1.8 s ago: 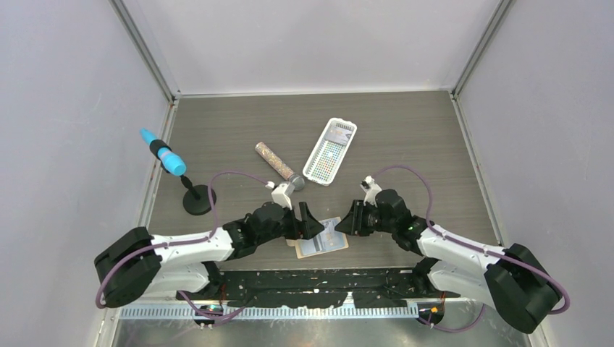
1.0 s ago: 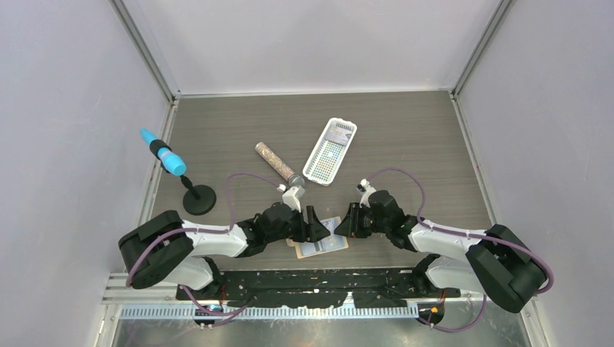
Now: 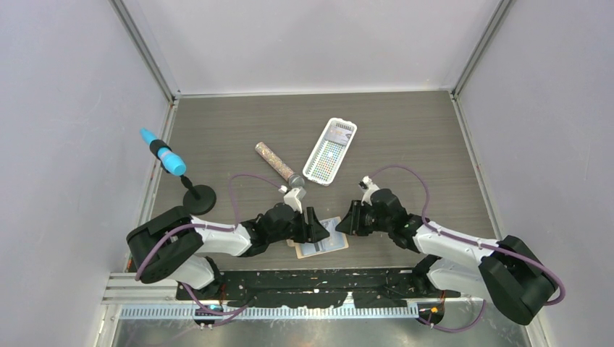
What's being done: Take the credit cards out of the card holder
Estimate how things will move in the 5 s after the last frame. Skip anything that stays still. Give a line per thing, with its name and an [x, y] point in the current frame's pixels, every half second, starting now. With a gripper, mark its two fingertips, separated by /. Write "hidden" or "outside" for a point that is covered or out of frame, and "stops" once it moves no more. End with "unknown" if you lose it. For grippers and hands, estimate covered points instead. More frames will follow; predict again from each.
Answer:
silver credit card: [332, 234] [330, 234] [330, 234] [329, 234] [327, 235] [326, 235] [325, 236] [324, 236] stops
robot's left gripper: [317, 232]/[329, 232] [317, 232]/[329, 232] [317, 232]/[328, 232] [315, 230]/[327, 231] [314, 232]/[325, 233] [311, 232]/[322, 232] [313, 234]/[322, 231] [313, 234]/[318, 233] [314, 233]/[314, 233] stops

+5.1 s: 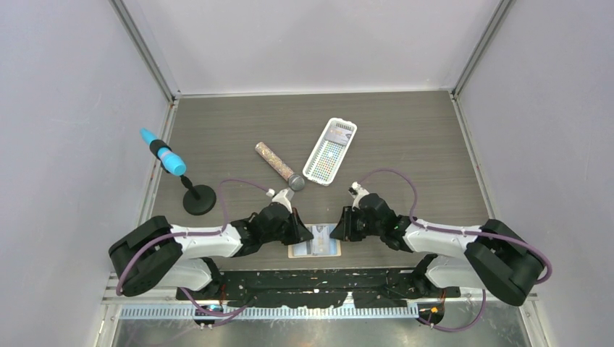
silver credit card: [320, 240] [318, 239] [319, 239] [319, 239] [319, 239] [319, 239] [317, 238] [308, 235] [297, 228] [304, 240] [310, 250]
robot's left gripper: [312, 234]/[312, 234] [307, 233]/[307, 233] [304, 233]/[305, 233] [304, 233]/[308, 233] [306, 234]/[313, 233] [308, 234]/[314, 233] [311, 233]/[312, 233] [303, 231]/[303, 231] [293, 225]/[293, 225] [303, 242]/[303, 242] [306, 245]/[307, 246]
robot's right gripper: [331, 235]/[333, 235] [329, 233]/[331, 233] [330, 233]/[332, 233] [327, 231]/[330, 230] [324, 235]/[328, 235] [323, 235]/[326, 235] [323, 236]/[326, 235] [325, 236]/[329, 235] [323, 218]/[328, 215] [318, 228]/[321, 219] [313, 242]/[314, 235]

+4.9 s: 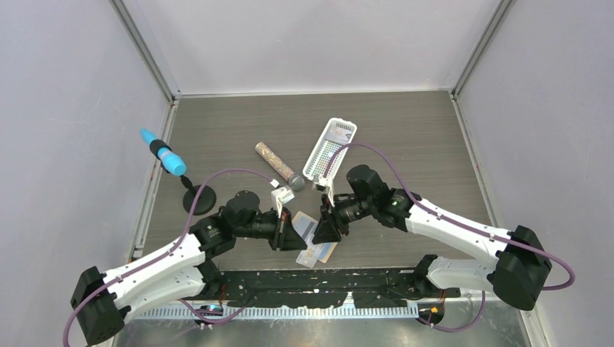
silver credit card: [310, 251] [314, 239] [332, 196] [342, 149] [341, 134] stops
robot's left gripper: [306, 245]/[307, 246] [298, 235]/[306, 243] [273, 215]/[294, 230] [261, 213]/[286, 225] [261, 214]/[286, 226] [262, 217]/[286, 228] [264, 221]/[288, 232] [264, 222]/[288, 233] [265, 223]/[289, 233] [263, 223]/[288, 232] [273, 229]/[290, 235]
robot's right gripper: [313, 242]/[314, 235] [313, 239]/[313, 239] [337, 189]/[337, 189] [351, 140]/[352, 140] [349, 128]/[350, 128] [350, 128]/[351, 130] [350, 127]/[353, 131] [352, 126]/[355, 129] [353, 125]/[356, 128] [354, 127]/[359, 130] [349, 161]/[355, 163]

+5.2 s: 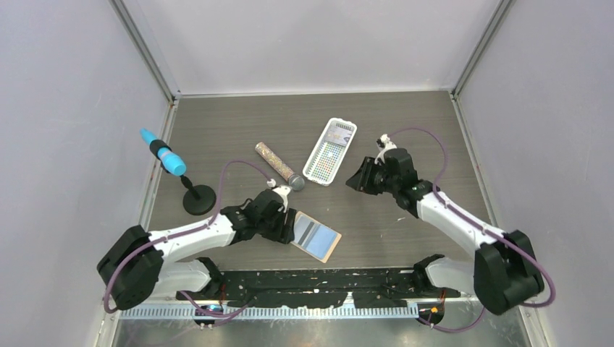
tan card holder with clear sleeves: [312, 237] [323, 238] [331, 238] [335, 237] stops
silver credit card with magnetic stripe: [303, 231] [313, 233] [321, 236] [325, 235] stops
robot's left gripper: [279, 232]/[293, 236] [299, 238]/[306, 239] [311, 242]/[317, 242] [318, 242]/[324, 241] [323, 238]/[329, 238] [326, 236]/[333, 237] [319, 237]/[327, 238] [310, 237]/[317, 238] [312, 237]/[317, 238] stops
robot's right gripper: [348, 182]/[354, 183] [352, 198]/[358, 198] [349, 212]/[355, 212] [340, 220]/[347, 220] [348, 223]/[356, 223] [351, 233]/[359, 233] stops

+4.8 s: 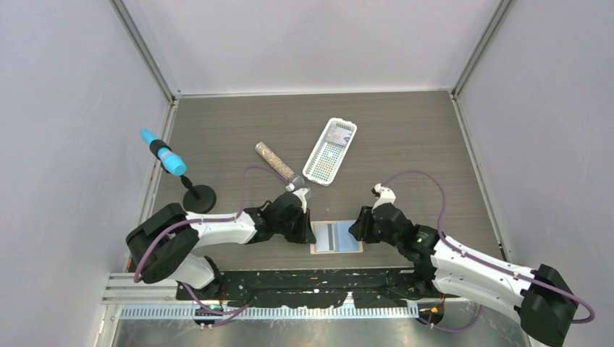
silver credit card with magnetic stripe: [326, 237] [329, 236] [326, 237] [326, 237] [326, 237] [328, 237] [331, 237] [334, 236] [337, 235] stops
robot's left gripper: [315, 240]/[315, 240] [320, 238]/[320, 238] [334, 232]/[334, 233] [325, 235]/[329, 235] [313, 238]/[320, 238] [316, 239]/[319, 239] [324, 235]/[325, 235] [332, 233]/[332, 234] [334, 235]/[334, 235] stops

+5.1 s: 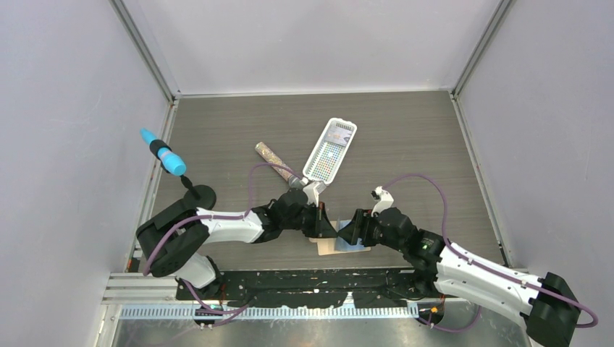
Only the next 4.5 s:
silver credit card with magnetic stripe: [340, 234] [346, 234] [352, 235] [352, 235] [351, 235] [350, 235] [350, 235] [345, 234] [339, 232] [332, 230]
robot's left gripper: [337, 234]/[337, 234] [336, 234]/[336, 234] [320, 235]/[324, 235] [330, 229]/[338, 231] [339, 234]/[346, 235] [338, 234]/[345, 234] [340, 233]/[346, 233] [340, 232]/[341, 232] [334, 231]/[334, 231] [325, 229]/[325, 229]
robot's right gripper: [339, 233]/[352, 232] [346, 232]/[359, 232] [357, 230]/[368, 230] [354, 227]/[362, 227] stops

